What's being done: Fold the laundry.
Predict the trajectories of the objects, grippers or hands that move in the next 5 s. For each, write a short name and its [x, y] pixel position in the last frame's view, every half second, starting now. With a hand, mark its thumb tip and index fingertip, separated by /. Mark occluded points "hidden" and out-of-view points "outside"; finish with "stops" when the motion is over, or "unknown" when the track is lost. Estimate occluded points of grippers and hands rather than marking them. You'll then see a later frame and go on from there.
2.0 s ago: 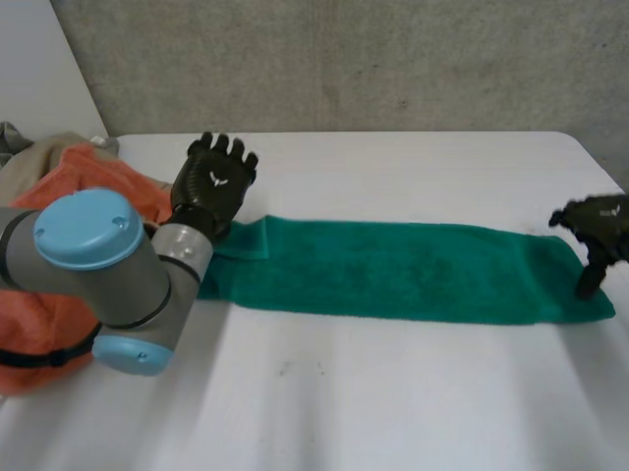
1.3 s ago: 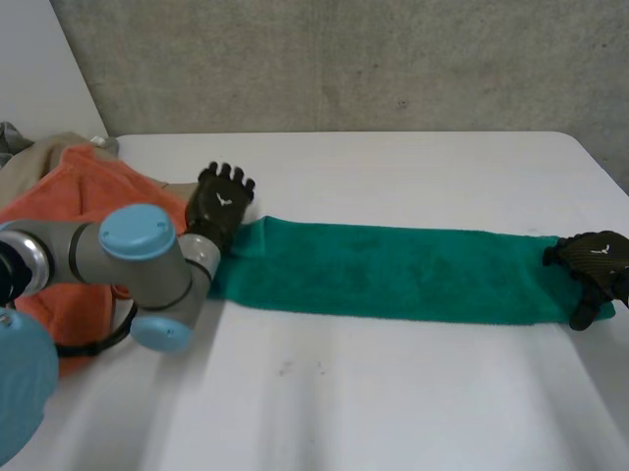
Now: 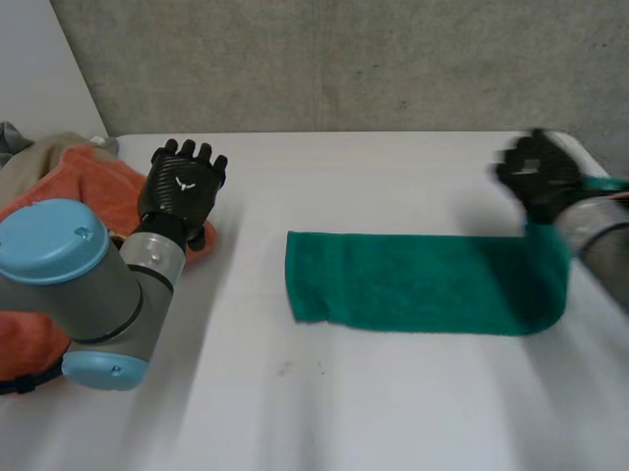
green towel: [444, 275] [370, 283] [371, 285] [368, 287] [352, 287] [347, 291] [347, 292] [351, 288] [384, 264] [470, 237] [557, 211]
left robot hand: [198, 246]/[222, 159] [249, 249]/[281, 159] [264, 277]/[296, 189] [283, 294]/[314, 206] [315, 267]/[340, 171] [298, 319]/[322, 235] [293, 274]/[330, 179] [307, 274]/[365, 175] [305, 278]/[363, 180] [306, 282]/[363, 185] [306, 286]/[363, 190]
right robot hand: [531, 214]/[499, 177] [342, 271]/[309, 231] [397, 265]/[369, 229] [435, 263]/[411, 222] [406, 270]/[380, 191] [391, 313]/[372, 241] [409, 302]/[392, 222] [385, 338]/[368, 265] [407, 287]/[392, 247] outside outside

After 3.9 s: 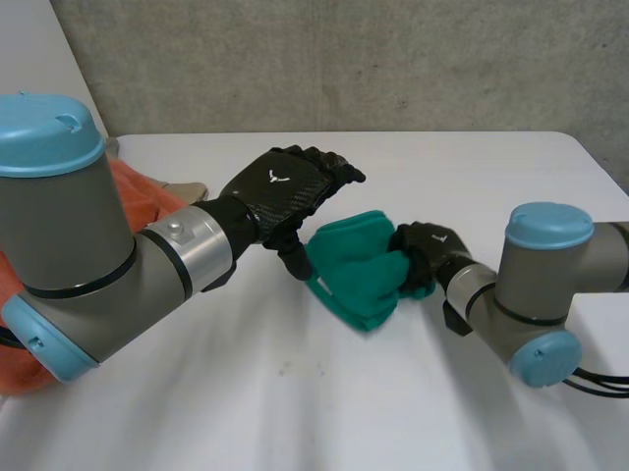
green towel: [367, 269] [453, 242] [540, 216] [592, 200] stops
orange towel: [85, 257] [85, 257] [85, 257] [87, 256] [94, 253] [101, 251] [300, 279] [349, 287] [349, 284] [347, 281] [331, 331]
left robot hand: [305, 277]/[363, 179] [305, 281]/[363, 184] [306, 285]/[363, 189] [283, 273]/[334, 186] [225, 236]/[261, 171] [166, 200]/[188, 155] [327, 279]/[360, 203] [268, 269]/[294, 197] [242, 262]/[258, 222] [233, 223]/[247, 192] [232, 234]/[253, 198]
right robot hand: [407, 287]/[392, 247] outside outside outside outside [459, 256]/[420, 170] [480, 238]/[449, 148] [453, 278]/[414, 199] [437, 315]/[413, 271] [448, 317]/[424, 283] [441, 381]/[386, 313]

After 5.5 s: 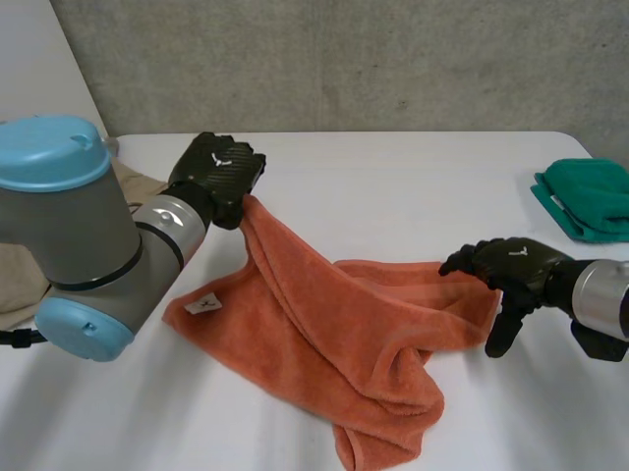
orange towel: [331, 331] [319, 319] [326, 289] [345, 248] [360, 215] [364, 215] [363, 217] [361, 205] [360, 182] [359, 160] [364, 290]
left robot hand: [231, 225]/[253, 190] [213, 198]/[232, 164] [207, 199]/[223, 164] [209, 219]/[224, 183] [209, 235]/[222, 198] [200, 231]/[214, 195] [189, 243]/[203, 207] [184, 240]/[199, 204] [184, 219]/[199, 184] [185, 198]/[199, 164] [169, 372]/[196, 340]
right robot hand: [492, 353]/[441, 271] [464, 317]/[436, 271] [455, 292]/[438, 256] [458, 275]/[444, 231] [466, 263]/[455, 213] [490, 273]/[482, 221] [505, 272]/[497, 234] [512, 248]/[502, 220] [519, 213]/[506, 184] [526, 178]/[510, 148] [599, 318]/[572, 288]

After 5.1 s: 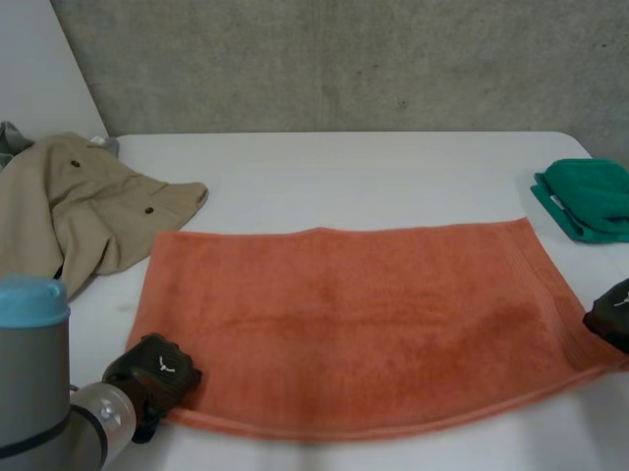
orange towel: [366, 324] [374, 275] [383, 270] [408, 274] [411, 279] [346, 283] [348, 286] [346, 286] [306, 289] [303, 290] [301, 291]
left robot hand: [165, 416]/[195, 385] [199, 251]/[210, 225] [202, 245]/[216, 204] [197, 254]/[216, 191] [189, 261]/[212, 180] [183, 261]/[207, 172] [223, 257]/[248, 161] [231, 269]/[257, 172] [203, 261]/[224, 164] [228, 298]/[248, 209] [254, 311]/[280, 223]
right robot hand: [617, 355]/[588, 325] [549, 232]/[536, 207] outside outside outside [284, 281]/[257, 244] [388, 283]/[348, 213] [423, 303]/[395, 266] [262, 331]/[232, 293] [305, 328]/[279, 274] [342, 328]/[314, 258]

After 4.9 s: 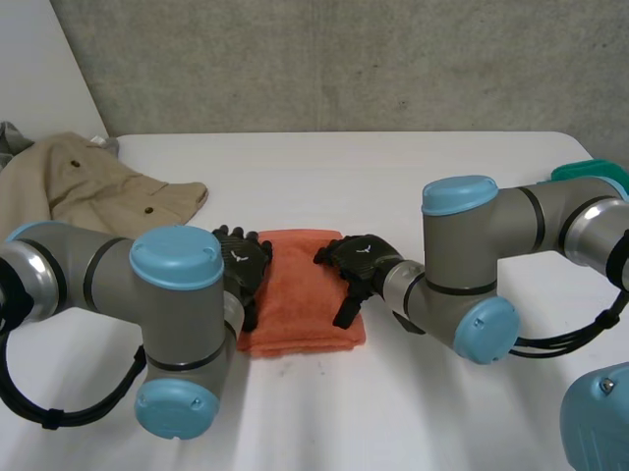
orange towel: [301, 291] [301, 290] [301, 290] [296, 268] [411, 216] [537, 104] [608, 163] [602, 190] stops
left robot hand: [249, 329]/[267, 244] [274, 241]/[333, 137] [292, 257]/[346, 149] [289, 258]/[350, 152] [287, 259]/[350, 152] [288, 262]/[351, 157] [292, 268]/[355, 163] [297, 272]/[362, 166] [294, 262]/[357, 154] [150, 182]/[165, 80] [105, 221]/[118, 172]
right robot hand: [340, 325]/[316, 259] [348, 339]/[306, 254] [324, 349]/[285, 268] [311, 307]/[283, 265] [432, 238]/[406, 197] [547, 117]/[524, 68] outside outside outside [455, 221]/[429, 127] [456, 267]/[424, 181]

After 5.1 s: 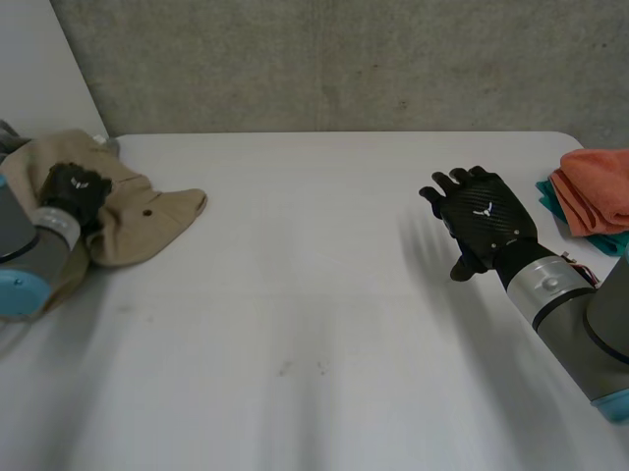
khaki shorts: [81, 218] [336, 322] [340, 330] [341, 332] [339, 301] [336, 263] [333, 225] [302, 277] [294, 266] [338, 313] [362, 276]
left robot hand: [95, 229]/[108, 190] [368, 361]/[416, 313] [223, 298]/[251, 212] [173, 359]/[188, 301] [186, 352]/[201, 307] [209, 320]/[226, 280] [232, 288]/[251, 253] [233, 368]/[254, 333] [208, 277]/[233, 233] [220, 408]/[244, 375] [263, 223]/[276, 196]
right robot hand: [456, 277]/[423, 191] [481, 250]/[455, 161] [436, 259]/[393, 180] [360, 266]/[311, 202] [368, 267]/[326, 210] [400, 265]/[366, 215] [432, 263]/[406, 221] [493, 371]/[442, 314] [415, 366]/[379, 278] [490, 388]/[457, 353] [458, 253]/[436, 225]

